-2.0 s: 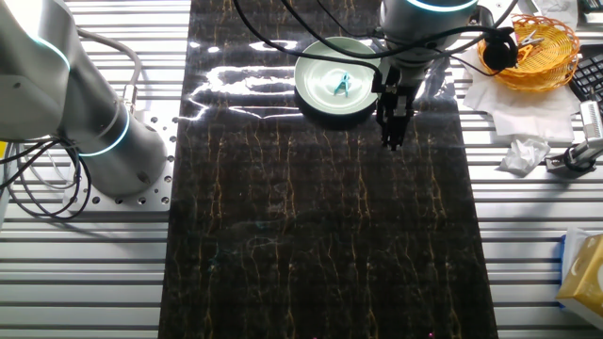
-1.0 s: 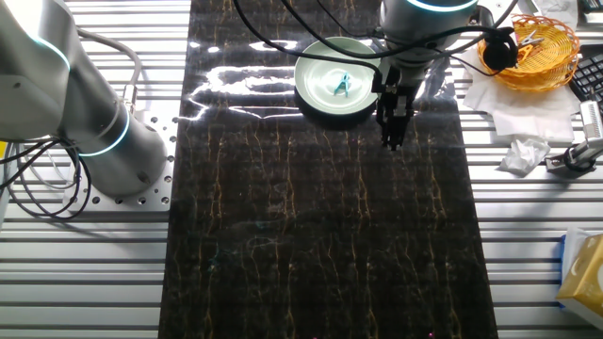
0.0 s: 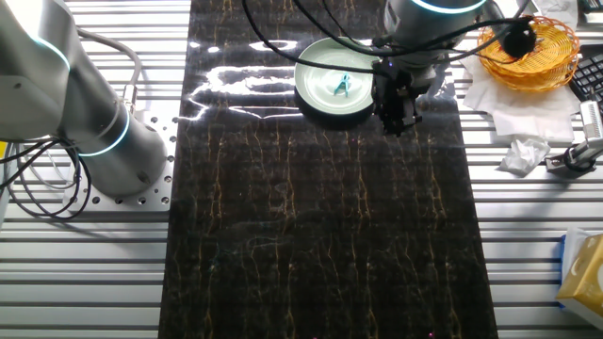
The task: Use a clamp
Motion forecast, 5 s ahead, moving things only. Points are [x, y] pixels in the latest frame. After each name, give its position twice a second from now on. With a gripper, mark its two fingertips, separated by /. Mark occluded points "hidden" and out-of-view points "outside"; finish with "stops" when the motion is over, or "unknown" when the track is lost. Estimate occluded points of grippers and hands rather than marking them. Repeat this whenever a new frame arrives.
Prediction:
gripper: [377, 111]/[386, 136] [380, 122]/[381, 124] [380, 121]/[380, 121] [381, 120]/[381, 120] [380, 117]/[380, 117] [380, 113]/[380, 113] [383, 111]/[383, 111] [394, 99]/[394, 99] [403, 88]/[403, 88] stops

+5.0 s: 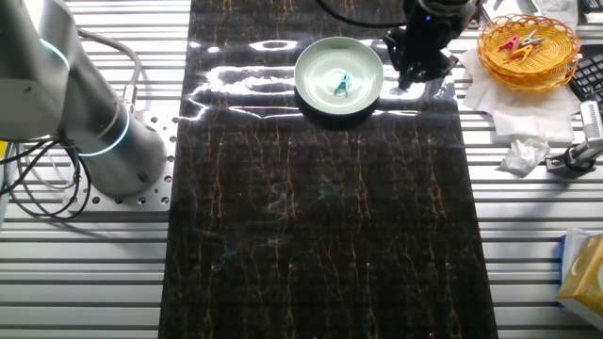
gripper: [403, 88]/[403, 88] [402, 88]/[402, 88] [402, 89]/[402, 89] [402, 89]/[402, 89] [403, 88]/[403, 88] [397, 77]/[397, 77] [371, 71]/[371, 71] [351, 64]/[358, 67] [345, 71]/[354, 74] [346, 79]/[354, 82] [344, 84]/[352, 87]

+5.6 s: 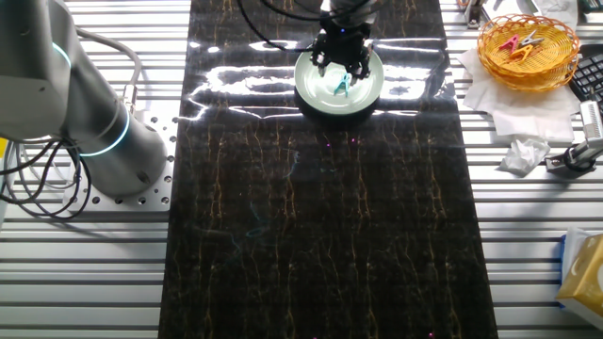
gripper: [325, 79]/[350, 86] [326, 85]/[347, 90] stops

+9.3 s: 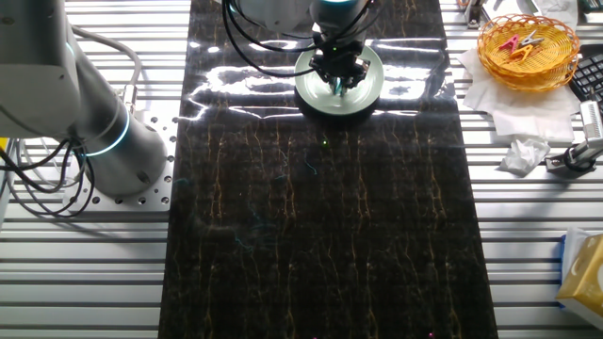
teal clothespin clamp: [338, 85] [337, 81] [335, 77] [336, 73] [336, 69] [340, 65] [345, 62] [353, 62] [360, 66] [364, 74] [364, 77]
gripper: [337, 92]/[342, 94] [336, 89]/[341, 91] [332, 87]/[337, 89] [329, 85]/[334, 86] [332, 80]/[337, 81] [339, 74]/[344, 74] [344, 68]/[350, 67] [353, 65]/[359, 63] [359, 76]/[365, 74] [362, 81]/[368, 79] [362, 82]/[368, 80]

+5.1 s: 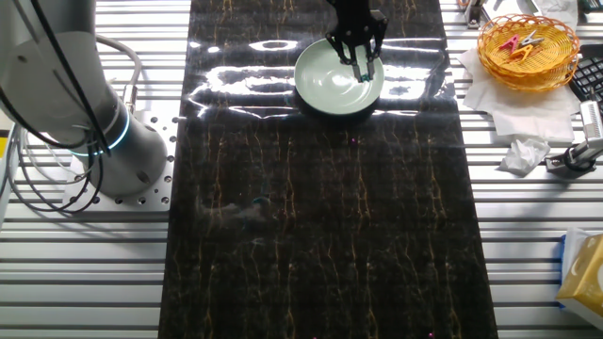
teal clothespin clamp: [365, 77] [364, 78] [363, 79] [365, 80] [374, 82] [380, 85] [384, 87] stops
gripper: [362, 82]/[368, 80] [362, 82]/[368, 81] [360, 81]/[367, 81] [361, 79]/[367, 80] [366, 80]/[373, 80] [381, 82]/[388, 83] [386, 87]/[393, 88] [388, 87]/[394, 88] [385, 89]/[391, 90] stops

